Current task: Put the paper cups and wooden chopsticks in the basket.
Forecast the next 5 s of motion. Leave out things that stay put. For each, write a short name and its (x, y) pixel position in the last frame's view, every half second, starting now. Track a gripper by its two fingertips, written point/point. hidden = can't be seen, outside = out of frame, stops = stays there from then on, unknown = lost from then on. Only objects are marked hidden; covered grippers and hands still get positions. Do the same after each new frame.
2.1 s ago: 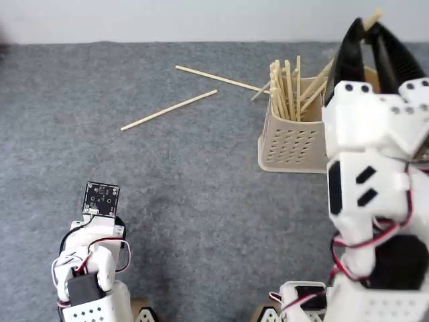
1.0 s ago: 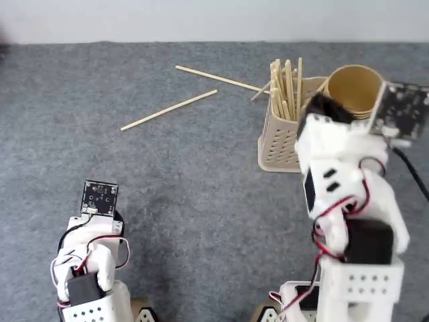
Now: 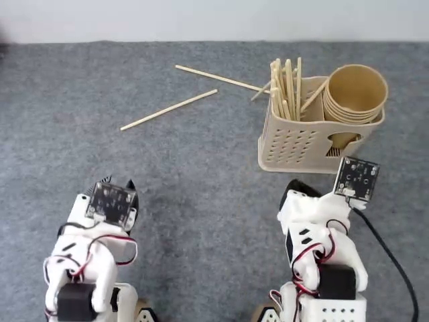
wooden chopstick: (169, 110) (169, 110) (169, 110) (169, 110) (169, 110) (169, 110) (169, 111) (170, 114) (183, 119) (188, 121) (188, 121)
left gripper: (110, 176)/(131, 179) (113, 146)/(135, 155) (127, 135)/(149, 150) (123, 119)/(142, 132) (126, 124)/(144, 137) (119, 118)/(133, 128) (117, 116)/(127, 123) (131, 126)/(137, 132) (152, 129)/(158, 141) (162, 127)/(174, 141) (145, 121)/(160, 132)
right gripper: (292, 180)/(298, 180) (281, 182)/(286, 182) (277, 183)/(282, 183) stops

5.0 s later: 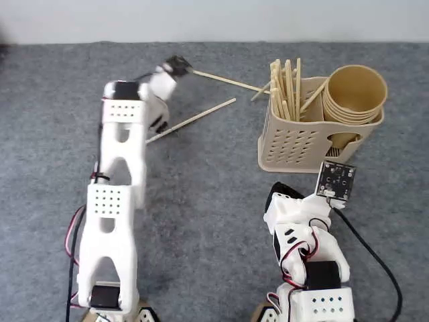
wooden chopstick: (188, 121) (188, 121) (204, 132) (210, 136) (210, 136) (215, 138) (208, 118) (194, 78) (211, 44) (223, 43) (208, 63)
left gripper: (145, 121)/(160, 132) (141, 126)/(153, 137) (173, 133)/(183, 144) (192, 134)/(206, 146) (196, 140)/(209, 154) (200, 144)/(204, 148) (197, 123)/(200, 126) (193, 72)/(198, 74) (210, 35)/(216, 36) (222, 32)/(228, 34) (206, 57)/(212, 58)

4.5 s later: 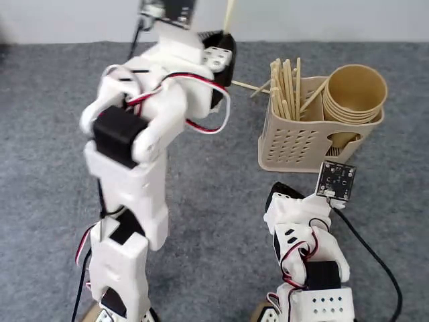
wooden chopstick: (223, 43) (208, 63) (209, 74) (239, 68) (270, 56) (296, 66) (294, 101) stops
left gripper: (222, 32)/(228, 34) (206, 57)/(212, 58) (206, 70)/(213, 72) (235, 62)/(242, 65) (265, 46)/(273, 48) (291, 35)/(298, 36) (290, 56)/(316, 63) (207, 33)/(237, 33) (120, 69)/(148, 60) (102, 115)/(130, 105) (110, 150)/(137, 141)
right gripper: (277, 183)/(282, 183) (277, 183)/(282, 183) (277, 183)/(282, 183) (276, 183)/(281, 183) (275, 182)/(280, 182) (275, 180)/(280, 180) (275, 180)/(280, 180) (275, 180)/(280, 180) (232, 192)/(238, 191) (212, 199)/(217, 197) (197, 188)/(202, 185)

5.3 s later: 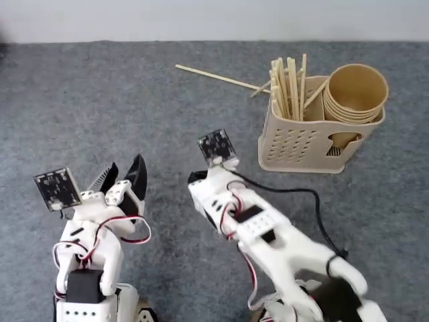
wooden chopstick: (290, 102) (290, 102) (290, 102) (300, 102) (316, 105) (326, 109) (327, 109) stops
wooden chopstick: (295, 102) (295, 102) (295, 102) (304, 103) (319, 105) (329, 109) (331, 109) stops
wooden chopstick: (283, 72) (283, 72) (283, 72) (288, 76) (295, 83) (298, 94) (298, 96) (298, 96) (298, 96) hidden (298, 96)
beige perforated basket: (318, 126) (318, 126) (318, 126) (328, 125) (344, 124) (352, 125) stops
stack of brown paper cups: (353, 102) (353, 102) (353, 102) (364, 100) (381, 97) (391, 94) stops
left gripper: (114, 162)/(139, 154) (120, 172)/(144, 164) (123, 179)/(147, 173) stops
right gripper: (191, 176)/(196, 173) (201, 158)/(206, 156) (220, 149)/(224, 148) (249, 149)/(253, 148) (275, 151)/(280, 150) (283, 156)/(287, 155) (258, 145)/(263, 142) (249, 129)/(258, 122) (257, 112)/(269, 102) (271, 101)/(282, 91) (274, 100)/(281, 93)

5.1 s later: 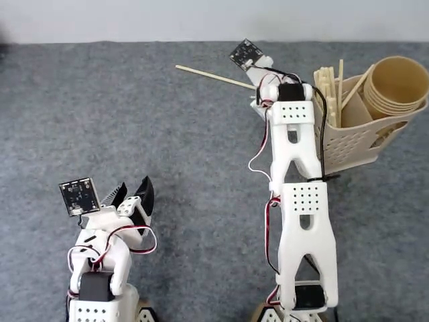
wooden chopstick: (298, 96) (278, 97) (258, 98) (240, 93) (257, 72) (335, 40) (401, 46) (407, 64) (403, 52) (409, 25) (404, 23)
right gripper: (275, 100)/(281, 93) (259, 98)/(264, 92) (242, 96)/(247, 91) (229, 89)/(233, 85) (247, 63)/(253, 60) (328, 26)/(336, 24) (398, 35)/(407, 35) (404, 60)/(412, 61) (400, 50)/(409, 51) (409, 17)/(418, 19) (402, 15)/(411, 17)

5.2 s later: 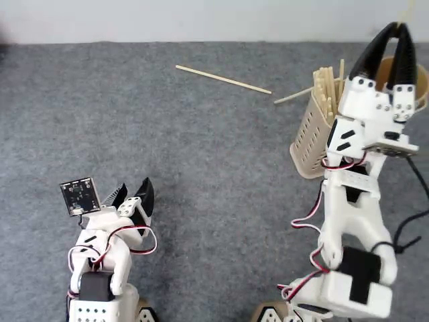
wooden chopstick: (398, 30) (358, 74) (328, 110) stops
right gripper: (395, 23)/(404, 24) (365, 54)/(381, 55) (363, 45)/(411, 49) (333, 53)/(372, 53) (267, 97)/(286, 96) (239, 118)/(251, 116) (242, 119)/(254, 119) (257, 107)/(268, 108) (257, 97)/(266, 98) (239, 100)/(246, 100) (232, 108)/(239, 107)

